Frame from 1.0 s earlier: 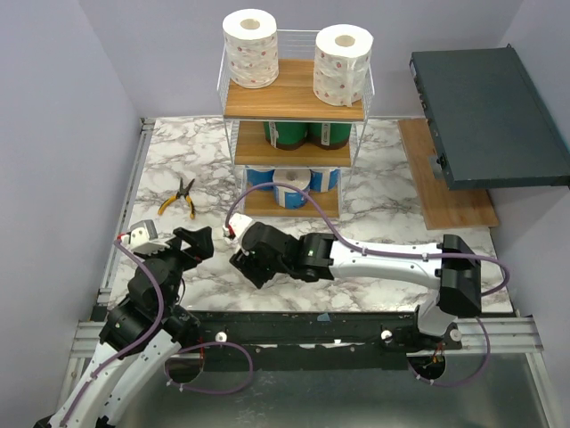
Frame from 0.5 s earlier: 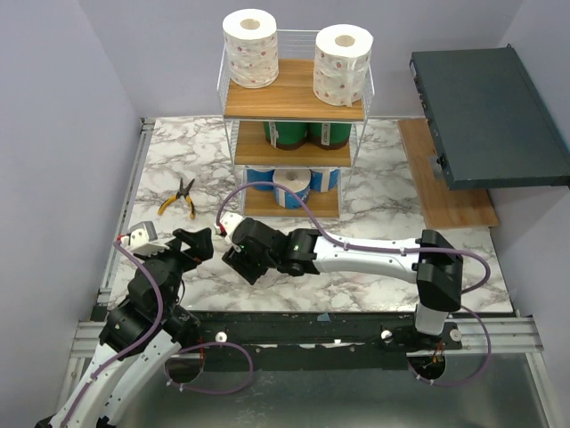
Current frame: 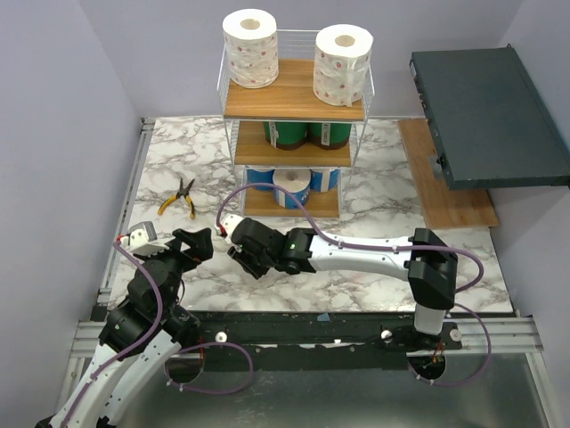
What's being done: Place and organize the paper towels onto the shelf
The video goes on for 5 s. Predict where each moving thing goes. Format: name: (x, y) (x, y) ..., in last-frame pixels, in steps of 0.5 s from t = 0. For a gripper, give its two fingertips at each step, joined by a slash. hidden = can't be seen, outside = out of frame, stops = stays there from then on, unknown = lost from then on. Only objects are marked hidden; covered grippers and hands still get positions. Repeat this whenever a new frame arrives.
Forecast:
white patterned paper towel roll: hidden (251, 230) (251, 163) (259, 108) (278, 76) (274, 76) stops
robot's left gripper: (180, 239)/(207, 229) (181, 239)/(208, 228) (177, 213)/(205, 204) (187, 166)/(216, 169) (218, 123)/(252, 141) (241, 102)/(276, 120) (248, 110)/(283, 129) (241, 112)/(280, 136) (248, 108)/(288, 135) (262, 94)/(302, 121) (259, 83)/(299, 103)
robot's right gripper: (247, 267)/(252, 260) (248, 234)/(254, 226) (256, 134)/(266, 126) (249, 114)/(260, 107) (269, 82)/(280, 76) (264, 82)/(275, 76) (265, 78)/(276, 73) (267, 79)/(278, 75) (268, 84)/(278, 80) (265, 85)/(275, 81) (261, 86)/(281, 79)

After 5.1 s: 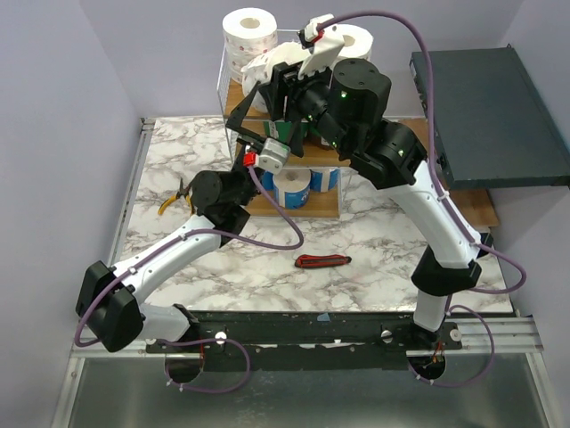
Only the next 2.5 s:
robot's left gripper: (260, 81)/(299, 101) (260, 73)/(299, 93) (254, 55)/(293, 72) (248, 57)/(291, 74) (168, 89)/(216, 98) (180, 200)/(215, 196)
robot's right gripper: (259, 87)/(283, 77) (272, 73)/(314, 61) (290, 82)/(329, 71) (304, 108)/(342, 96) (333, 152)/(368, 139) (338, 208)/(366, 198)

